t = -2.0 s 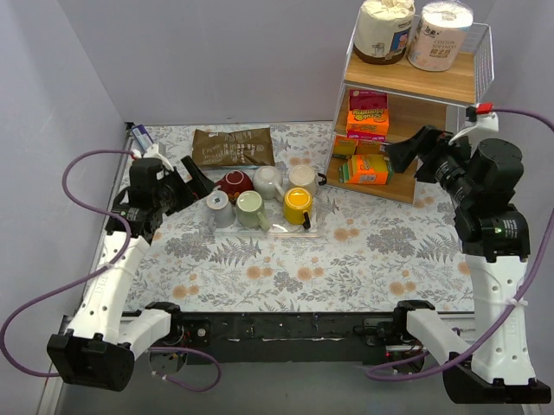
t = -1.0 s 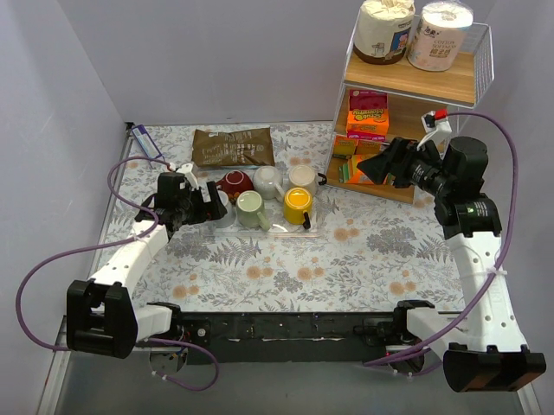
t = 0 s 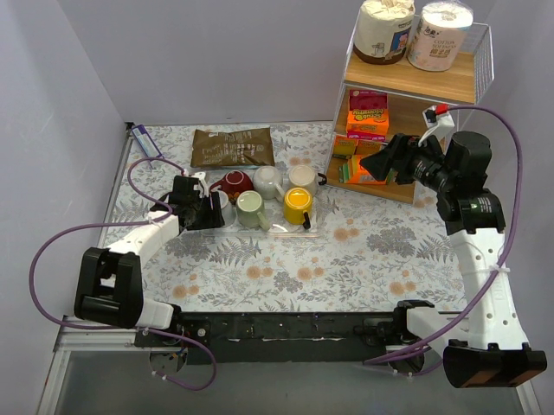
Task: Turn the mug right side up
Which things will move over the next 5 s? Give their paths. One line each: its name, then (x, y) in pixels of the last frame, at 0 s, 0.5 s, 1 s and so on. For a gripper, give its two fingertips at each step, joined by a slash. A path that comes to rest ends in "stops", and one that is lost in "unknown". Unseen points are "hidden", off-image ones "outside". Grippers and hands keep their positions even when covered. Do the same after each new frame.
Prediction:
gray-blue footed mug: (219, 209) (219, 209) (219, 209) (219, 209) (220, 209) (221, 207) (230, 190) (240, 164) (239, 161) (234, 162) (238, 163)
robot's left gripper: (209, 224)/(224, 223) (212, 221)/(223, 220) (217, 219)/(224, 219) (216, 218)/(225, 218) (218, 219)/(221, 219) (217, 221)/(219, 221) (230, 201)/(232, 201) (238, 181)/(238, 181) (238, 181)/(238, 181) (237, 184)/(237, 185) (235, 185)/(237, 189)
robot's right gripper: (361, 160)/(385, 160) (364, 164)/(389, 163) (366, 166)/(392, 165) (369, 166)/(395, 164) (369, 166)/(396, 164) (362, 174)/(387, 172) (308, 213)/(317, 206) (252, 215)/(259, 205) (246, 196)/(249, 183) (240, 188)/(240, 187) (243, 187)/(243, 186)

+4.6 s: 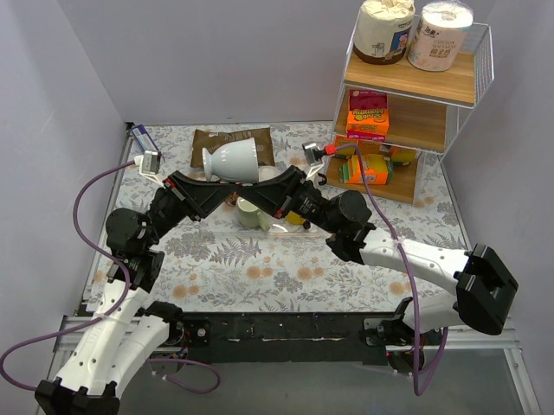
gray-blue footed mug: (233, 162) (248, 164) (310, 180) (372, 216) (374, 246) (374, 253) stops
robot's left gripper: (236, 185)/(236, 185) (234, 187)/(238, 192) (229, 209)/(243, 207) (228, 210)/(245, 206) (227, 211)/(245, 206) (224, 214)/(243, 209) (224, 222)/(244, 215) (234, 222)/(253, 215) (250, 223)/(275, 212) (250, 229)/(270, 218) (257, 222)/(268, 216)
robot's right gripper: (239, 188)/(240, 188) (247, 186)/(248, 185) (318, 196)/(321, 197) (371, 247)/(375, 248) (373, 269)/(378, 270) (368, 271)/(376, 273) (353, 264)/(383, 271) (354, 231)/(384, 238) (326, 182)/(358, 184) (313, 191)/(337, 193) (317, 196)/(340, 197)

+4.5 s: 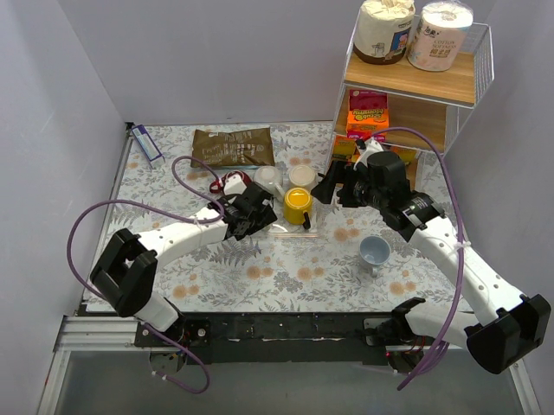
green mug: hidden hidden hidden hidden hidden (293, 169) (296, 169) (297, 169) (294, 169) (298, 171) (312, 199)
robot's left gripper: (250, 228)/(270, 217) (257, 222)/(267, 216) (259, 221)/(264, 218) (259, 221)/(261, 220) (270, 190)/(272, 189) (292, 193)/(293, 194) (293, 192)/(294, 193) (296, 195)/(296, 196) (294, 191)/(295, 193) (272, 191)/(290, 196) (223, 186)/(250, 179)
robot's right gripper: (312, 191)/(337, 193) (317, 196)/(340, 197) (322, 195)/(345, 197) (322, 196)/(345, 197) (309, 217)/(324, 218) (289, 215)/(292, 211) (291, 208)/(292, 200) (292, 204)/(291, 198) (291, 200)/(291, 199) (295, 200)/(296, 199) (319, 221)/(322, 221)

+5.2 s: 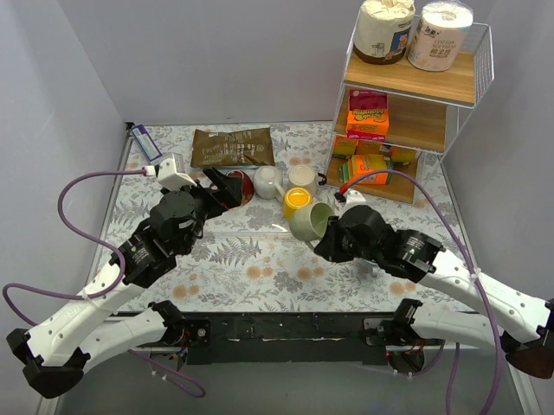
green mug: (312, 223) hidden hidden hidden (327, 257) stops
robot's left gripper: (212, 188)/(240, 177) (211, 190)/(240, 179) (215, 191)/(244, 180) (216, 192)/(245, 181) (217, 195)/(245, 183) (248, 209)/(277, 202) (286, 225)/(314, 221) (300, 218)/(321, 213) (299, 221)/(310, 219) (303, 219)/(305, 219) (298, 222)/(300, 222)
robot's right gripper: (317, 249)/(321, 248) (328, 273)/(332, 272) (337, 281)/(341, 280) (337, 282)/(341, 281) (328, 280)/(344, 278) (318, 256)/(342, 254) (345, 220)/(370, 221) (359, 222)/(385, 225) stops

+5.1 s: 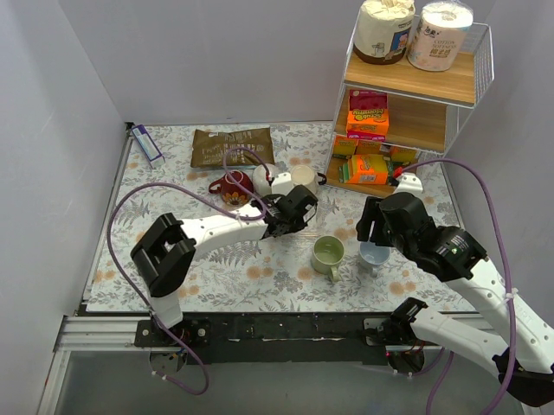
yellow mug with black handle: hidden hidden (287, 169) (284, 173) (279, 179) (276, 185) (283, 191) (287, 193) (282, 188) (278, 181) (286, 159)
robot's left gripper: (296, 222)/(298, 221) (303, 198)/(305, 198) (308, 186)/(309, 187) (307, 186)/(308, 187) (304, 183)/(306, 183) (294, 188)/(295, 188) (298, 192)/(300, 191) (301, 193)/(302, 193) (297, 200)/(298, 200) (291, 184)/(292, 184) (296, 167)/(296, 167)
robot's right gripper: (358, 226)/(383, 228) (324, 223)/(346, 221) (306, 226)/(316, 219) (305, 223)/(311, 213) (302, 217)/(312, 206) (289, 211)/(304, 198) (283, 211)/(302, 203) (289, 205)/(307, 201) (303, 216)/(322, 213) (294, 226)/(303, 233) (307, 196)/(307, 198)

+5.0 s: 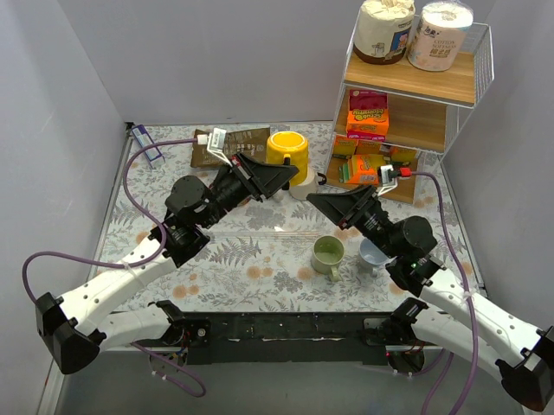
yellow mug with black handle: (287, 158) (288, 153) (289, 152) (282, 153) (275, 155) (289, 153) (293, 157) (306, 147) (296, 218) (290, 252) (286, 266)
robot's left gripper: (296, 166)/(296, 166) (293, 162)/(293, 162) (292, 162)/(292, 162) (288, 170)/(288, 170) (289, 170)/(289, 171) (297, 172)/(297, 172) (299, 189)/(290, 193) (272, 206)/(280, 203) (221, 183)/(246, 167) (193, 186)/(222, 169) (195, 185)/(224, 168)
robot's right gripper: (309, 195)/(309, 194) (310, 184)/(308, 176) (312, 180)/(305, 170) (302, 172)/(298, 167) (295, 165)/(289, 164) (299, 158)/(297, 157) (300, 163)/(300, 162) (304, 150)/(305, 150) (279, 234)/(280, 233) (276, 263)/(277, 262) (279, 276)/(279, 275)

